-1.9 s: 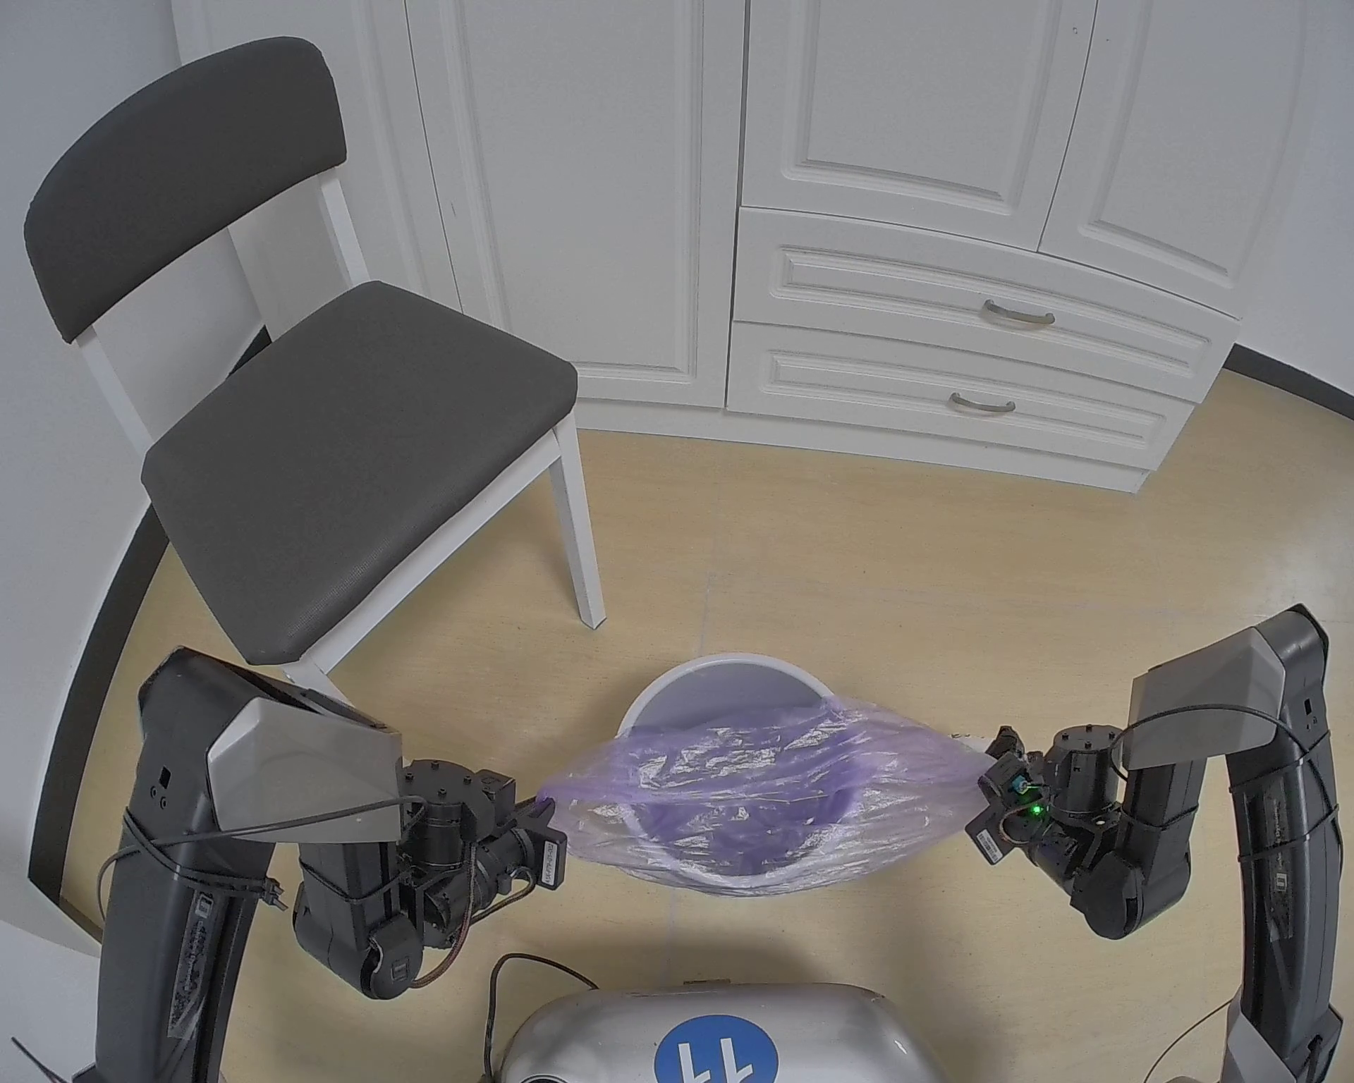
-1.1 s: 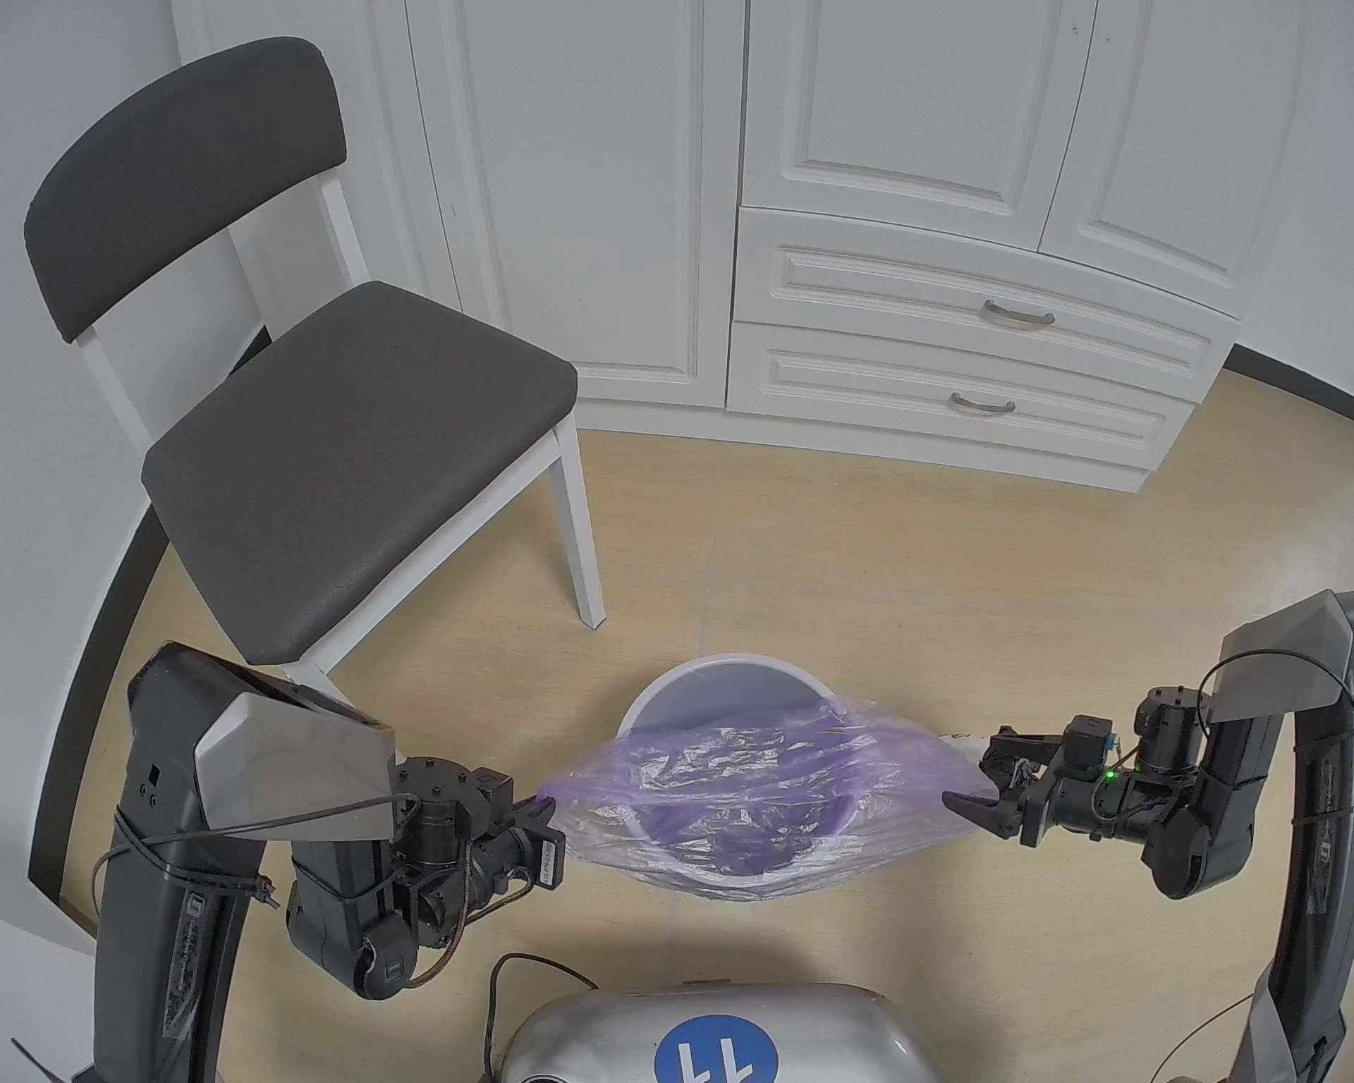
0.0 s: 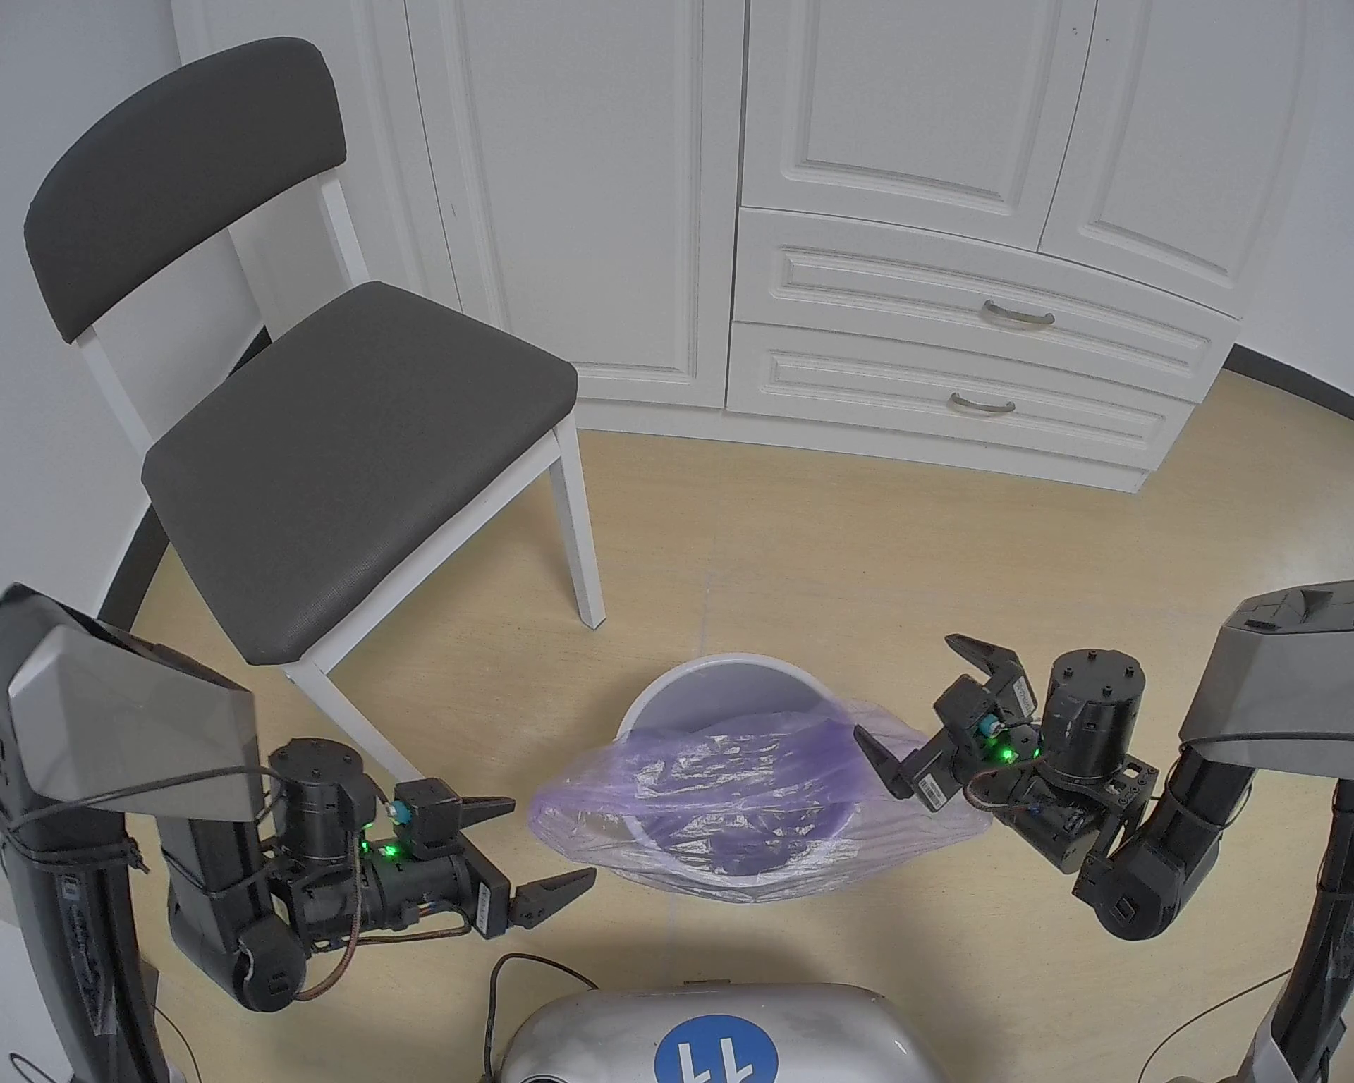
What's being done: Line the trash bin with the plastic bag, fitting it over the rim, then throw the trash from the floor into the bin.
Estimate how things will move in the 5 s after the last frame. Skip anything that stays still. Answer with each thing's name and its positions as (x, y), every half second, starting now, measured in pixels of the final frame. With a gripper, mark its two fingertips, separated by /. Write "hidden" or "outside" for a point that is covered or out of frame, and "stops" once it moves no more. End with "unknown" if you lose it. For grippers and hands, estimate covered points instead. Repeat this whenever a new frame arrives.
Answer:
purple plastic bag: (757, 802) (757, 802) (757, 802) (757, 802) (755, 800) (753, 798) (751, 799) (752, 802) (753, 806) (749, 789) (747, 768)
robot's left gripper: (510, 806)/(589, 873) (414, 673)/(498, 740) (233, 516)/(312, 561) (177, 470)/(244, 492) (178, 468)/(244, 490) (182, 475)/(248, 496) (188, 482)/(254, 504) (192, 488)/(258, 510) (197, 493)/(264, 516) (203, 503)/(270, 528) (213, 512)/(280, 538)
robot's right gripper: (862, 731)/(947, 645) (821, 757)/(873, 643) (734, 818)/(769, 699) (748, 871)/(775, 761) (735, 866)/(764, 762) (730, 766)/(732, 761) (726, 735)/(739, 702) (736, 869)/(769, 762) (732, 831)/(758, 757) (730, 730)/(732, 725) (704, 614)/(707, 610)

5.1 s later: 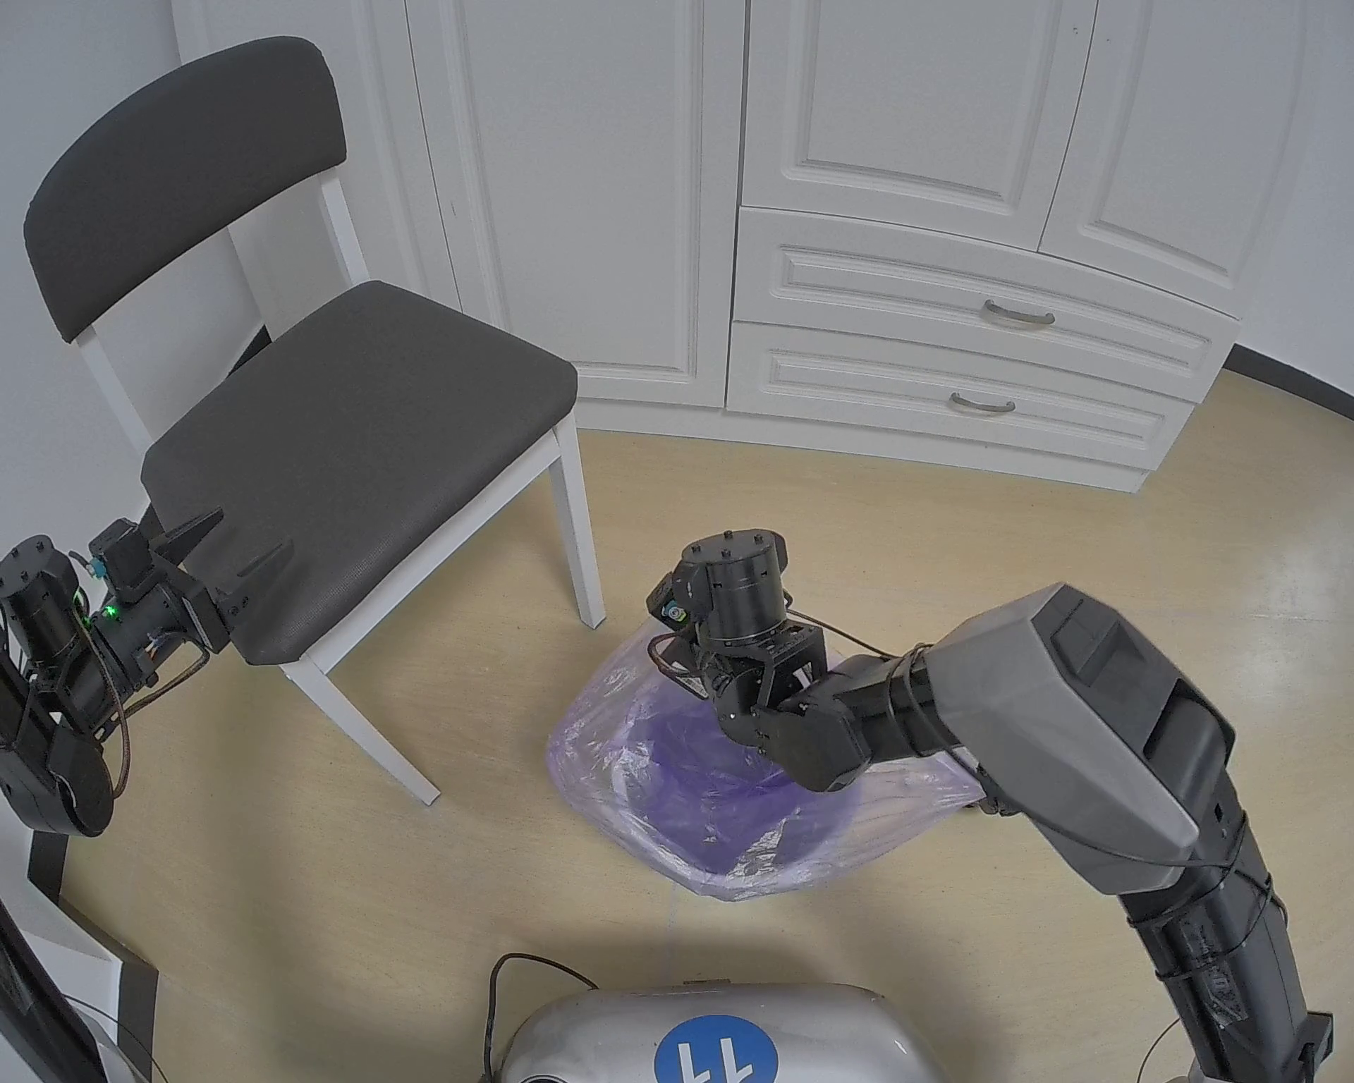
robot's left gripper: (217, 515)/(285, 542) (261, 549)/(334, 595) (288, 576)/(361, 627) (347, 630)/(421, 692) (470, 646)/(562, 691) (525, 651)/(629, 661) (544, 659)/(640, 661) (539, 669)/(630, 665) (529, 656)/(617, 645) (528, 697)/(615, 691) (518, 675)/(606, 666)
robot's right gripper: (703, 597)/(707, 593) (718, 558)/(722, 555) (665, 600)/(743, 546) (664, 700)/(755, 626) (752, 661)/(865, 621) (779, 692)/(885, 670) (809, 697)/(905, 677) (840, 673)/(930, 664) (844, 653)/(929, 657) (844, 671)/(927, 677) (833, 654)/(917, 662)

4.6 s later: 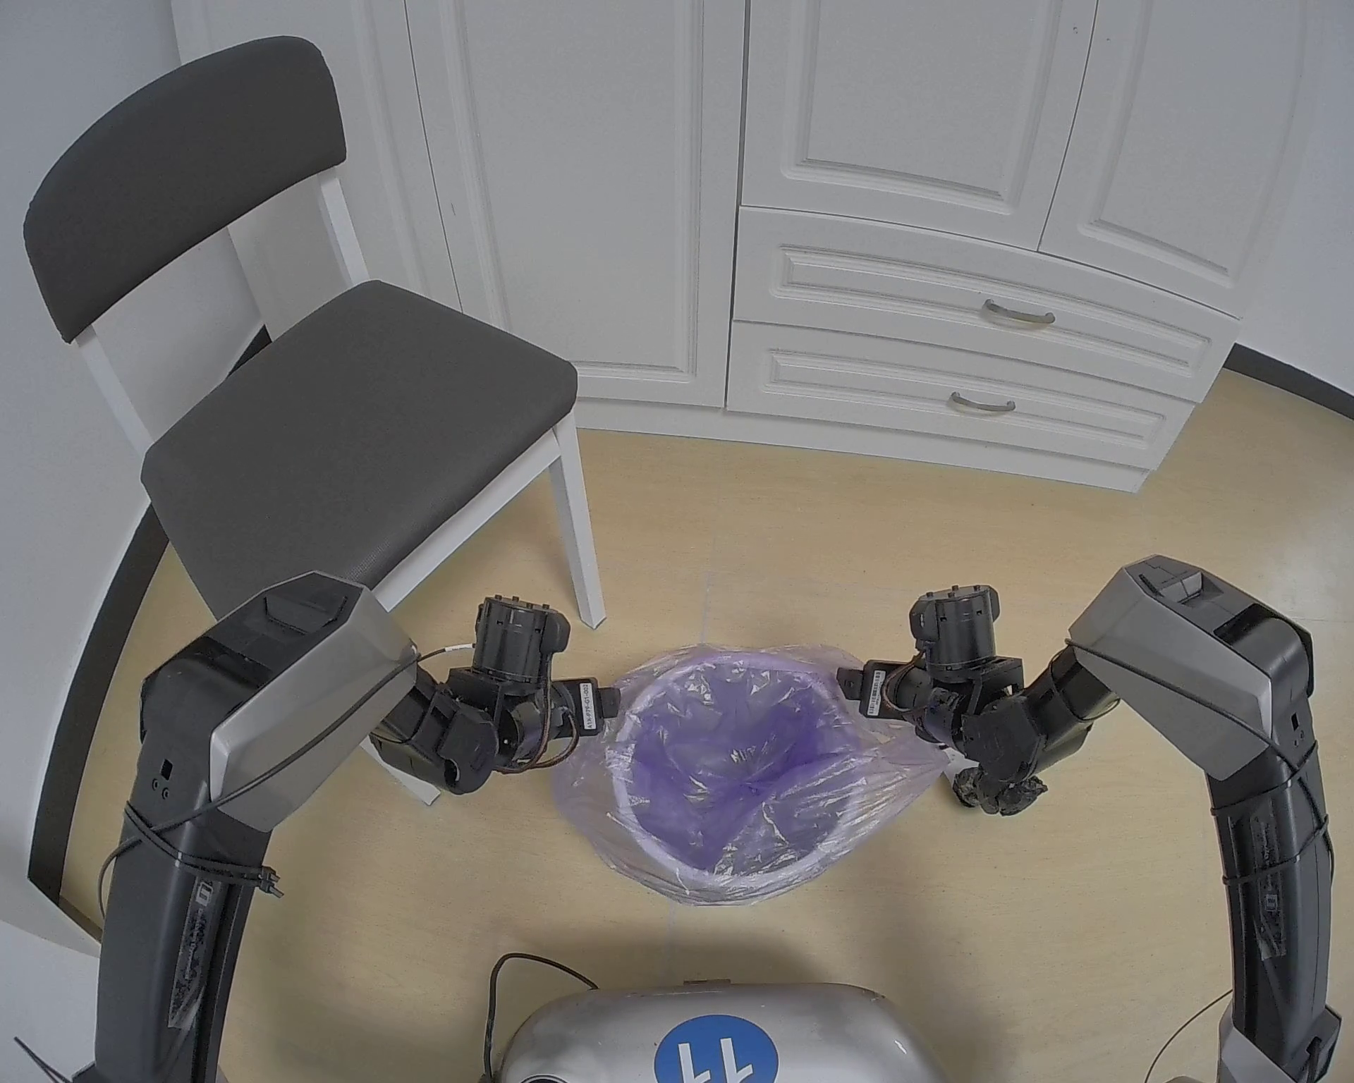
robot's left gripper: (525, 699)/(613, 692) (514, 670)/(604, 662) (509, 665)/(603, 665) (498, 682)/(593, 691) (494, 690)/(588, 704) (503, 731)/(593, 750) (506, 746)/(592, 763) (494, 745)/(581, 762) (473, 724)/(564, 749) (471, 696)/(563, 721) (473, 684)/(565, 706)
robot's right gripper: (845, 673)/(927, 679) (826, 660)/(912, 665) (857, 665)/(947, 652) (895, 747)/(977, 707) (915, 799)/(989, 752) (874, 803)/(950, 766) (870, 822)/(946, 786) (873, 801)/(953, 766) (873, 742)/(957, 711) (863, 688)/(948, 674) (851, 725)/(933, 718)

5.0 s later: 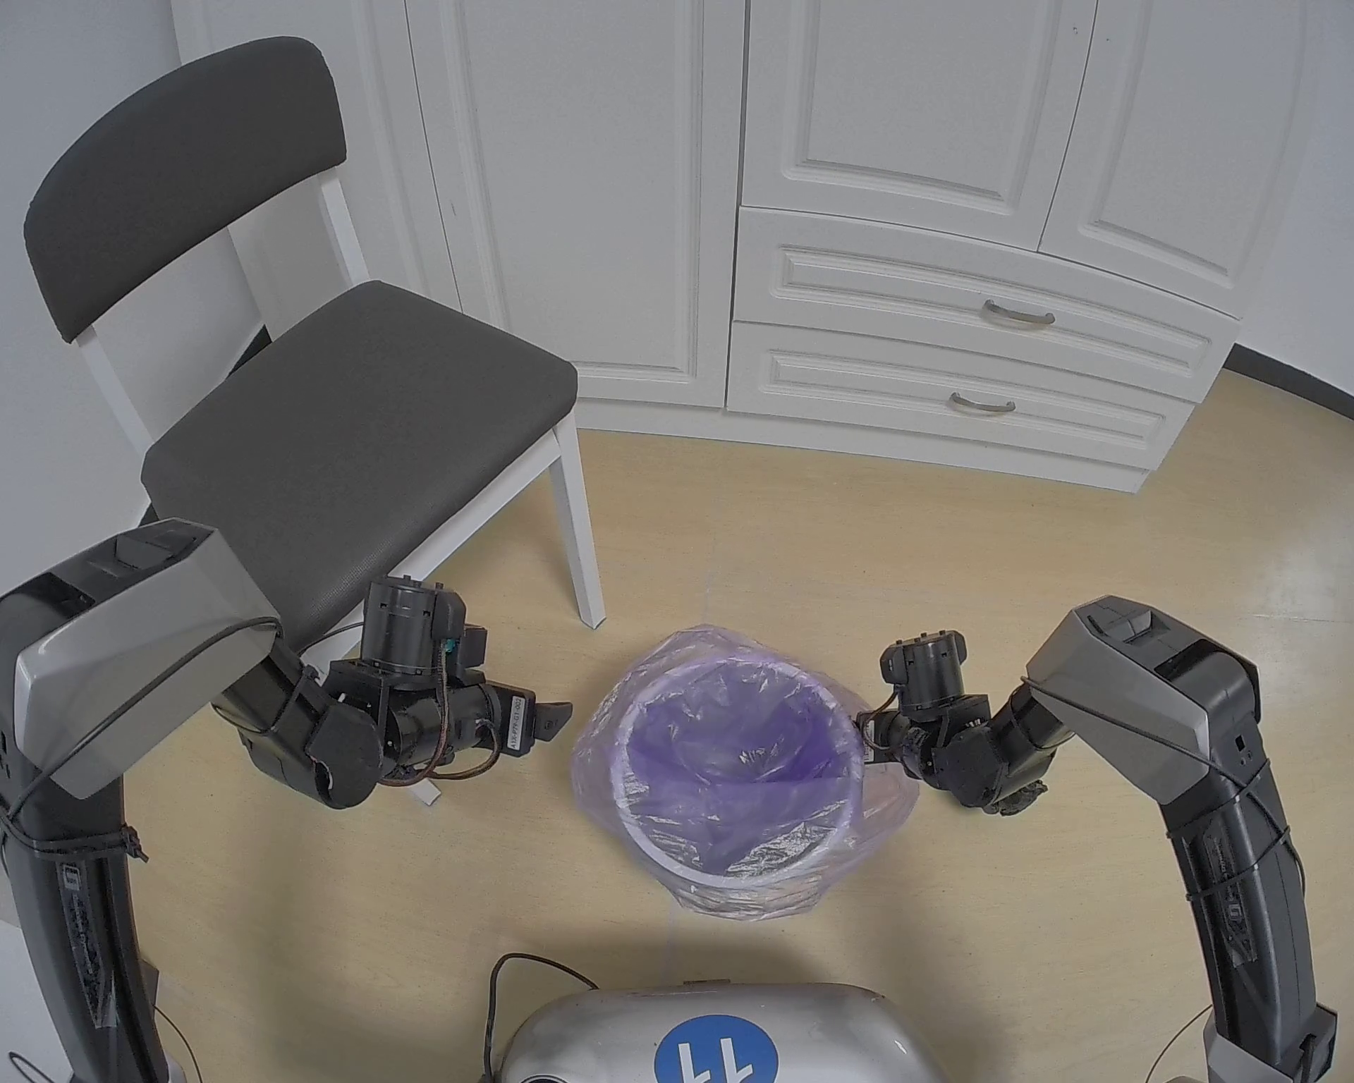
robot's left gripper: (473, 684)/(565, 706) (479, 693)/(570, 717) (506, 741)/(591, 767) (519, 691)/(595, 728) (517, 704)/(587, 742) (507, 702)/(585, 730) (478, 715)/(561, 743) (471, 715)/(555, 742) (473, 718)/(557, 745) (467, 721)/(553, 743) (463, 731)/(550, 752)
robot's right gripper: (851, 725)/(933, 718) (847, 677)/(934, 675) (872, 642)/(967, 631) (892, 647)/(984, 633) (909, 692)/(995, 670) (893, 727)/(975, 702) (883, 776)/(959, 749) (860, 729)/(936, 713) (845, 730)/(920, 727) (836, 668)/(908, 681) (874, 665)/(951, 672)

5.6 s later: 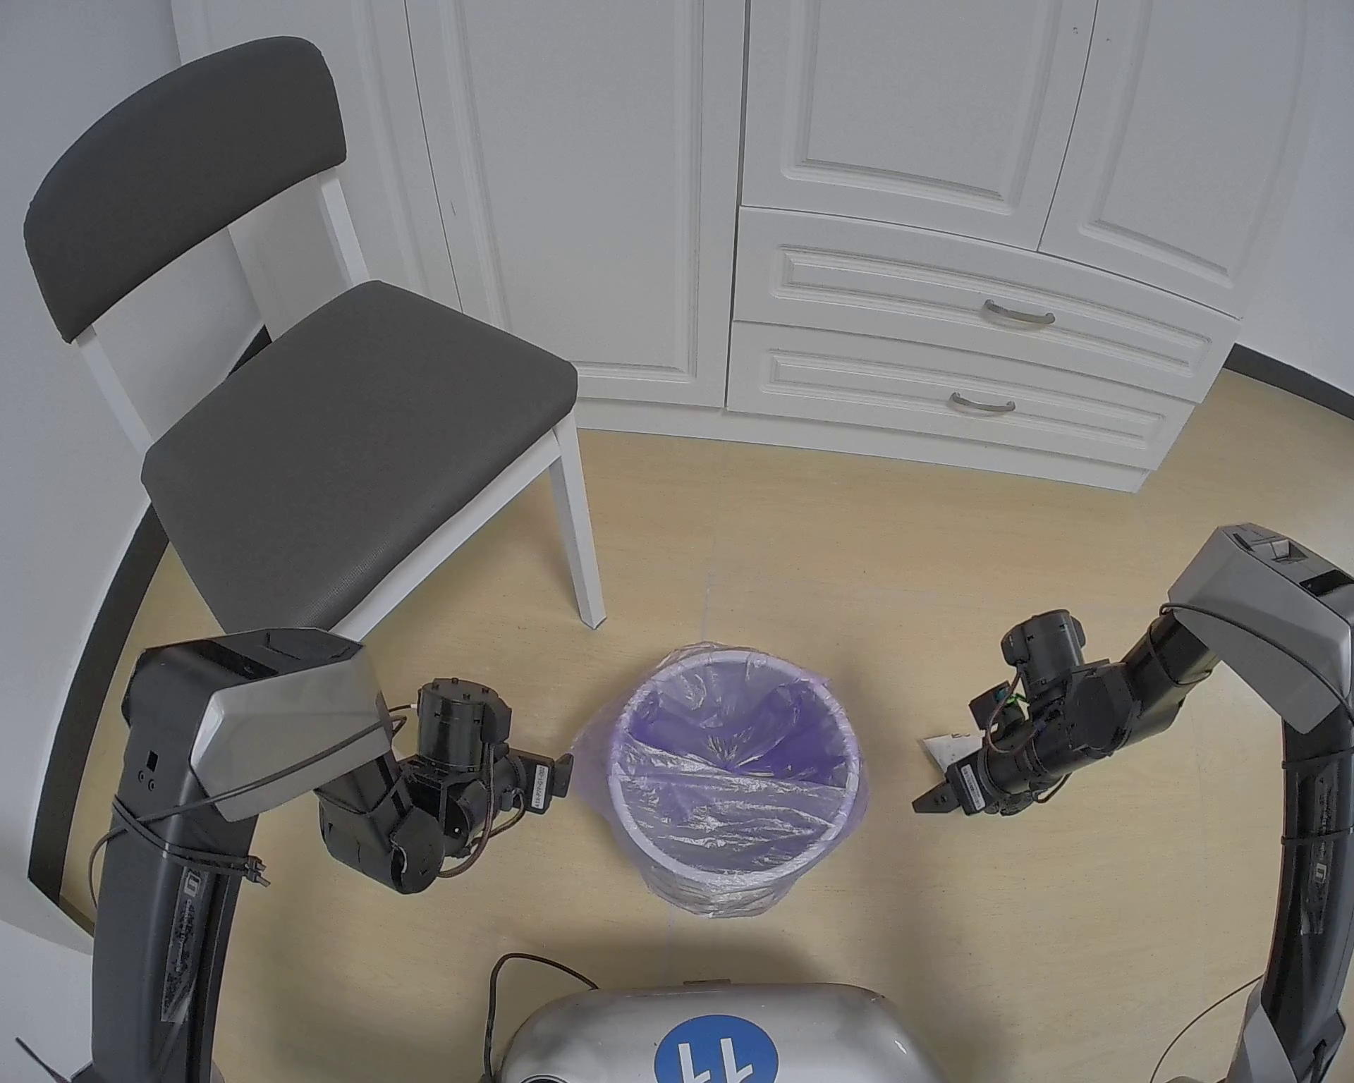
purple plastic bag: (726, 776) (726, 776) (725, 775) (720, 770) (715, 766) (713, 764) (713, 764) (713, 764) (698, 740) (687, 729) (677, 724)
white round trash bin: (734, 768) (734, 768) (733, 767) (729, 762) (725, 757) (724, 755) (724, 755) (724, 755) (707, 731) (696, 720) (687, 713)
robot's left gripper: (478, 735)/(566, 757) (487, 748)/(576, 771) (464, 732)/(556, 747) (383, 717)/(477, 724) (392, 720)/(487, 727) (393, 732)/(489, 737) (344, 753)/(439, 753) (331, 761)/(426, 760) (330, 764)/(425, 762) (333, 767)/(428, 765) (353, 762)/(451, 762)
robot's right gripper: (921, 806)/(988, 768) (884, 829)/(952, 792) (860, 766)/(933, 743) (826, 694)/(899, 695) (810, 624)/(880, 648) (912, 704)/(919, 703) (877, 773)/(898, 757) (831, 824)/(893, 770) (824, 738)/(900, 709) (808, 674)/(888, 672) (798, 627)/(874, 653)

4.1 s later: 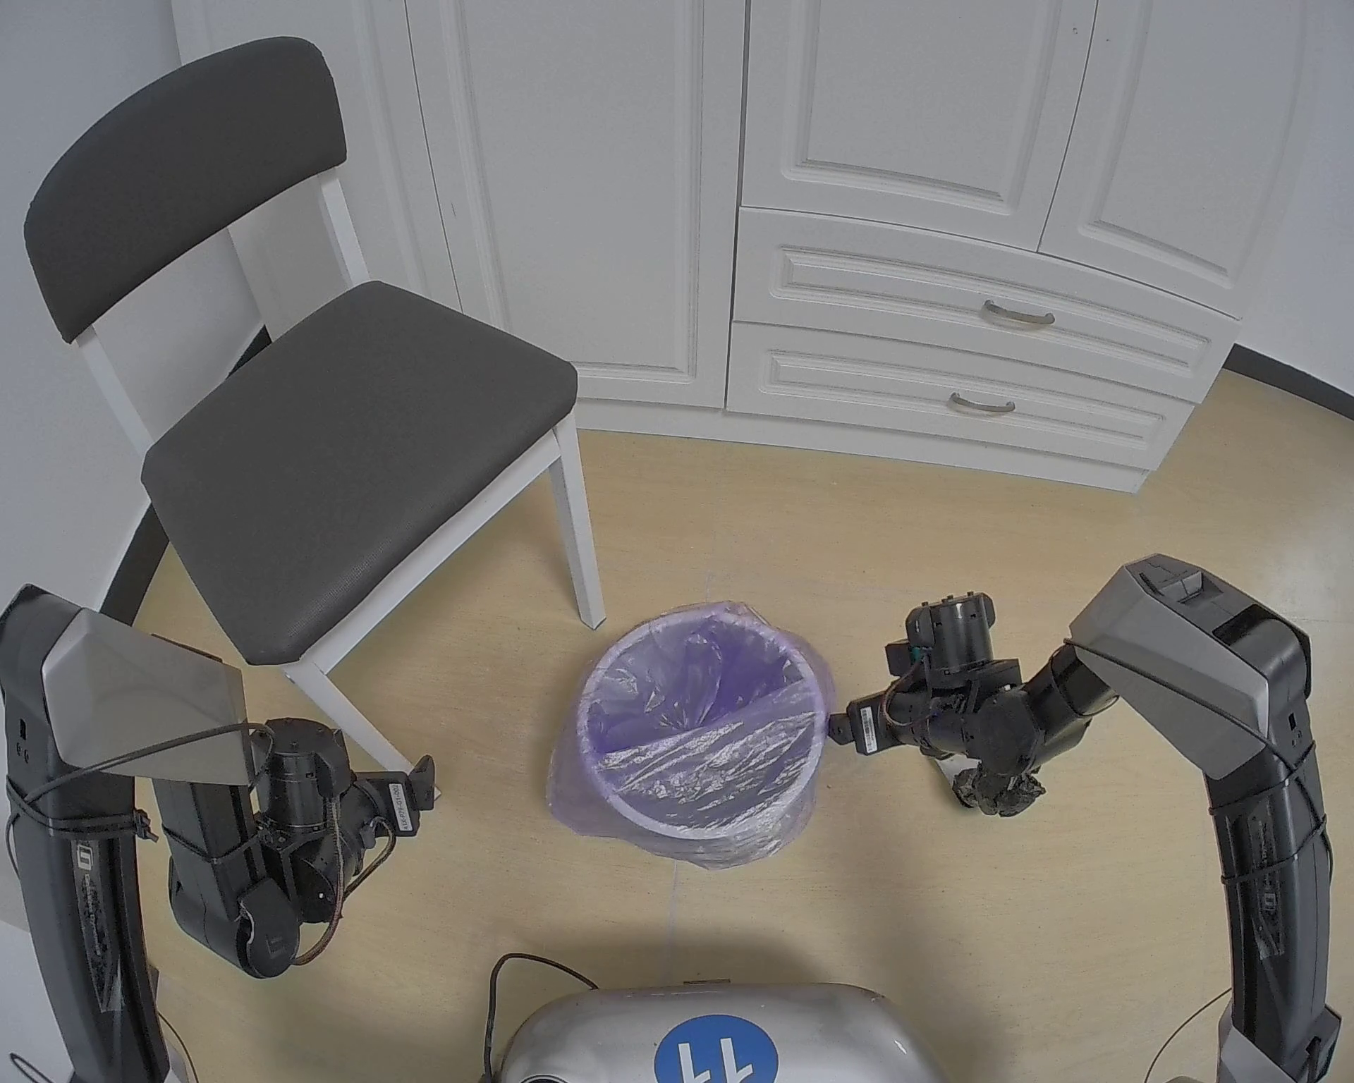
purple plastic bag: (694, 734) (685, 728) (676, 723) stops
white round trash bin: (702, 726) (694, 718) (685, 711) (677, 704) stops
robot's left gripper: (330, 765)/(425, 762) (334, 767)/(430, 765) (359, 757)/(458, 758) (401, 702)/(497, 713) (386, 689)/(474, 708) stops
robot's right gripper: (825, 721)/(903, 696) (799, 665)/(879, 669) (812, 620)/(888, 645) (833, 613)/(930, 610) (763, 684)/(870, 642) (643, 680)/(749, 653) (647, 708)/(740, 671) (706, 686)/(782, 629) (755, 706)/(824, 634) (690, 671)/(774, 618) (576, 688)/(677, 646)

